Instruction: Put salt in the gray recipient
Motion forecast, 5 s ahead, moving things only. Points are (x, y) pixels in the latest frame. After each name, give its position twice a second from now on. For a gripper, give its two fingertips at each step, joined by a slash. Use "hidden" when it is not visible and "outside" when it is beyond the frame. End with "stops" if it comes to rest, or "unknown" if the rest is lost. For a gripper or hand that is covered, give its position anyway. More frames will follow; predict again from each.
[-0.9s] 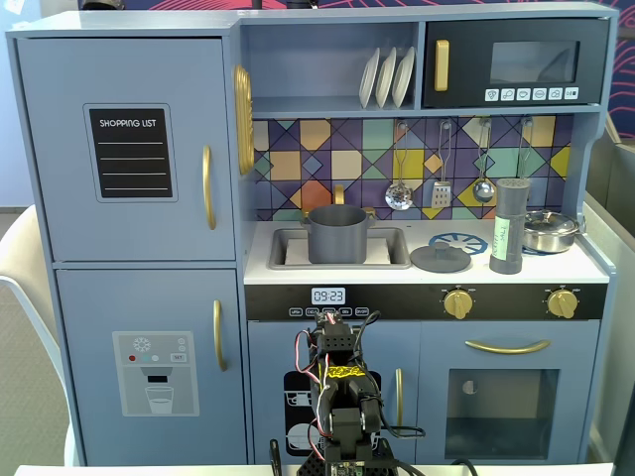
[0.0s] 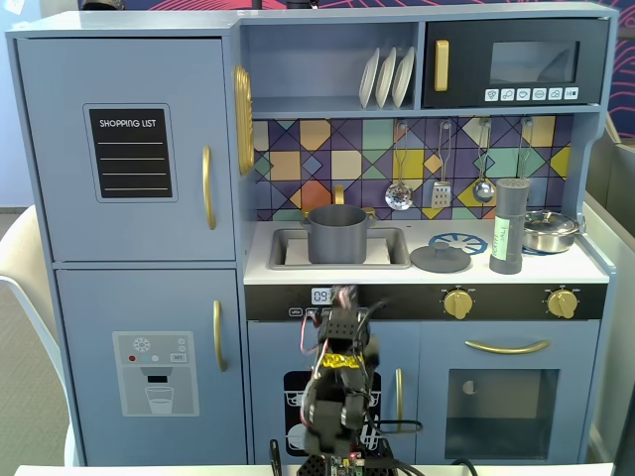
gray salt shaker with green label: (509, 226) (509, 226) (509, 226) (509, 226) (509, 226) (510, 224) (496, 211) (416, 175) (344, 173) (313, 163) (313, 162)
black robot gripper: (344, 313)/(361, 318) (407, 250)/(443, 258) (451, 233)/(496, 232) (478, 229)/(522, 223) (492, 225)/(539, 218) (494, 220)/(535, 213) (479, 205)/(516, 205) (403, 166)/(431, 187) (343, 161)/(346, 187) (326, 153)/(308, 181) (330, 152)/(305, 178)

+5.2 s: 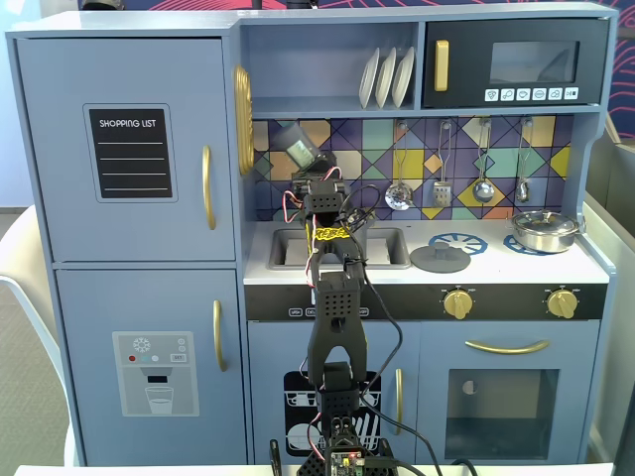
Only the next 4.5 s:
gray salt shaker with green label: (314, 164) (305, 165) (305, 160) (366, 174) (441, 192) (501, 209) (502, 219) (503, 225) stops
black robot gripper: (330, 153)/(305, 178) (322, 156)/(298, 179) (323, 151)/(300, 176) (373, 166)/(370, 183) (435, 186)/(457, 191) (484, 204)/(526, 200) (486, 214)/(526, 210) (465, 234)/(500, 230) (412, 270)/(436, 267) (359, 305)/(372, 304)

